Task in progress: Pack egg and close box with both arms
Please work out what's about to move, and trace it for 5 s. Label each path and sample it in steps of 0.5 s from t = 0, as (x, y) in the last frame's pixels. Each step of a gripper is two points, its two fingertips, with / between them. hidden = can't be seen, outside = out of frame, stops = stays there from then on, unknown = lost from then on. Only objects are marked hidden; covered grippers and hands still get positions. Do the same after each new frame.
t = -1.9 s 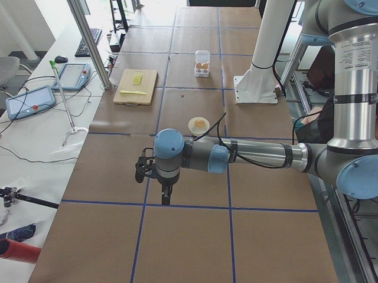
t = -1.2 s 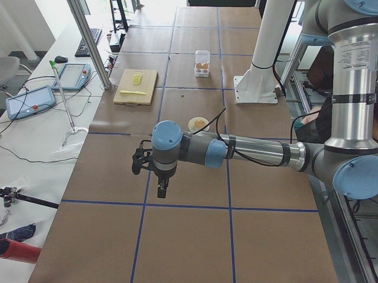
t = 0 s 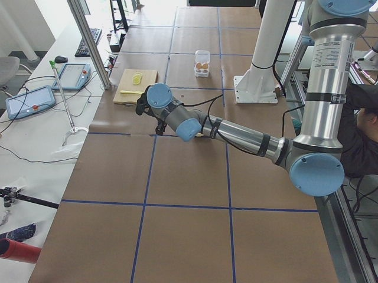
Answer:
robot's left gripper: (163, 130)/(170, 112) (178, 117)/(181, 101) (191, 118)/(191, 106) (199, 123)/(198, 112) (199, 128)/(197, 117) (200, 129)/(198, 118) (201, 130)/(199, 119) (201, 131)/(199, 121) (200, 132)/(199, 122) stops

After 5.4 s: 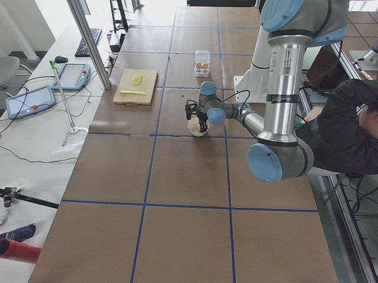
brown egg: (200, 124) (199, 116) (198, 108) (197, 96) (196, 78) (198, 70) (199, 67) (199, 66) (199, 67) (199, 69) hidden
robot's left gripper: (201, 132)/(200, 125) (201, 131)/(200, 125) (202, 125)/(201, 119) (197, 102)/(196, 96) (197, 77)/(197, 70) (198, 73)/(199, 66) (198, 69)/(199, 63) (198, 69)/(200, 63) (198, 66)/(200, 60) (196, 67)/(201, 55) (189, 68)/(193, 56)

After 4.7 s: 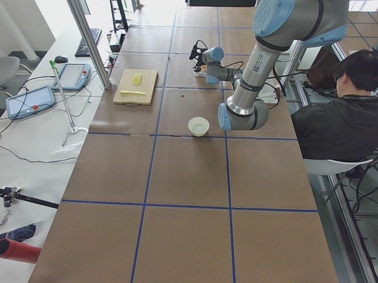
robot's left gripper: (193, 68)/(197, 56) (186, 70)/(190, 58) (174, 71)/(178, 58) (170, 78)/(173, 65) (163, 78)/(167, 66) (161, 79)/(165, 67) (161, 83)/(166, 71) (161, 100)/(167, 89) (144, 142)/(155, 131) (134, 173)/(148, 160) (139, 192)/(153, 176)
robot's right gripper: (187, 3)/outside (185, 7)/(184, 3) (186, 20)/(186, 17) (194, 35)/(194, 34) (204, 42)/(204, 42) (205, 57)/(205, 57) (205, 65)/(205, 65) (205, 67)/(204, 66) (192, 58)/(193, 55) (181, 39)/(180, 33) (180, 16)/(177, 11)

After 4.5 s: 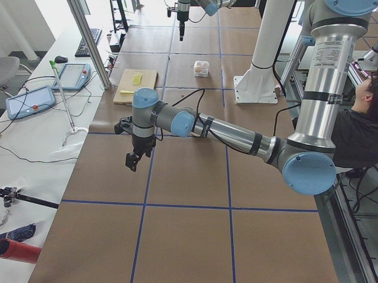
robot's left gripper: (134, 172)/(148, 159) (138, 191)/(153, 176) (142, 198)/(156, 182) (140, 201)/(154, 184) (158, 212)/(168, 192) (161, 208)/(166, 187) (161, 210)/(166, 190) stops
robot's right gripper: (181, 40)/(181, 34) (180, 17)/(177, 12) (186, 5)/(183, 0) (188, 5)/(186, 0) (189, 3)/outside (189, 2)/outside (189, 1)/outside (190, 1)/outside (189, 1)/outside stops

